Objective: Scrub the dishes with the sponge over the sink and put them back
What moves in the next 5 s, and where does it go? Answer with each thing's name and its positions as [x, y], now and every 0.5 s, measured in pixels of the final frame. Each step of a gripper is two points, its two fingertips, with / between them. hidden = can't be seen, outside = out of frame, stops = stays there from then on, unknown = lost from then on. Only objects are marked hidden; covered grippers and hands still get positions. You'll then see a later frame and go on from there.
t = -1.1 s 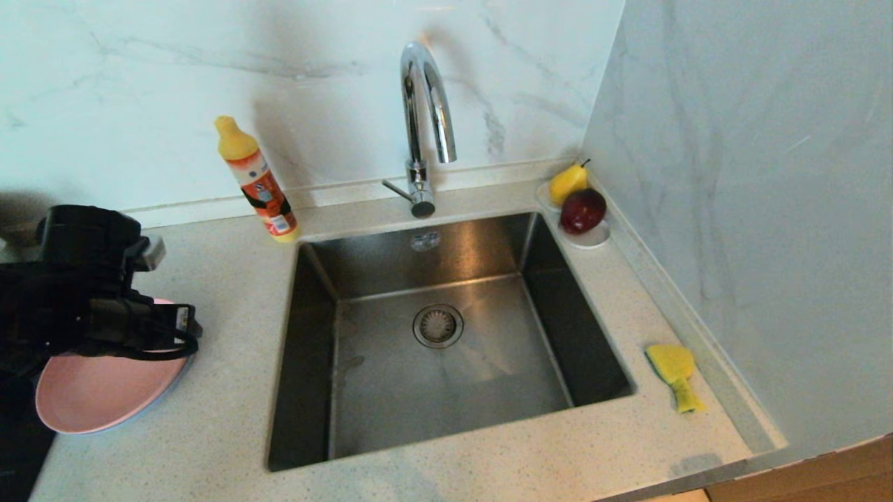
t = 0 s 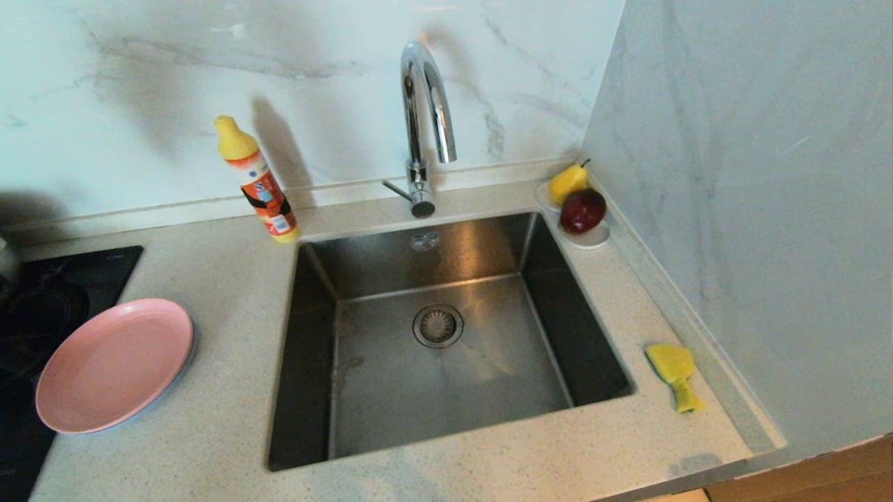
robot's left gripper: outside outside outside outside outside outside outside outside outside [12, 347]/[13, 346] [85, 331]/[86, 331]

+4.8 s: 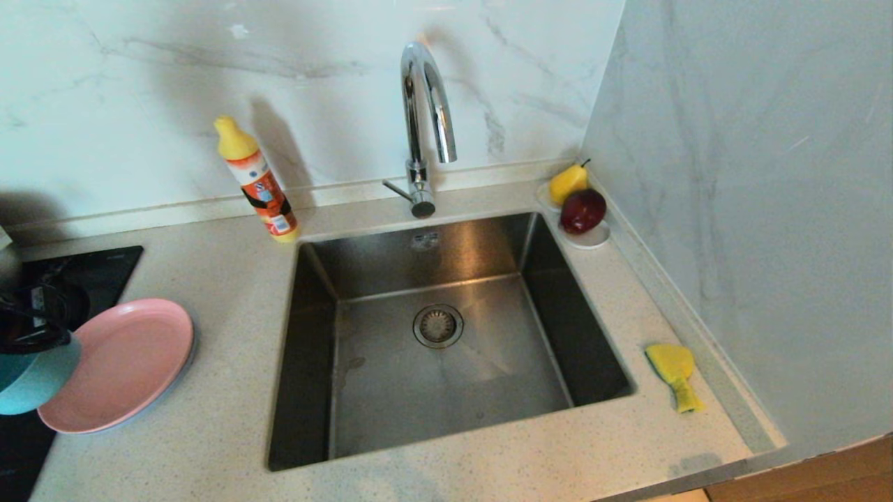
teal bowl: [24, 368] [68, 342] [105, 340] stops
robot's left gripper: [61, 340]/[62, 340] [118, 319]/[119, 319] [143, 322]/[144, 322] [126, 323]/[162, 316] [95, 284]/[158, 271] [120, 204]/[121, 204] [115, 214]/[116, 214] [27, 349]/[28, 350] outside outside outside

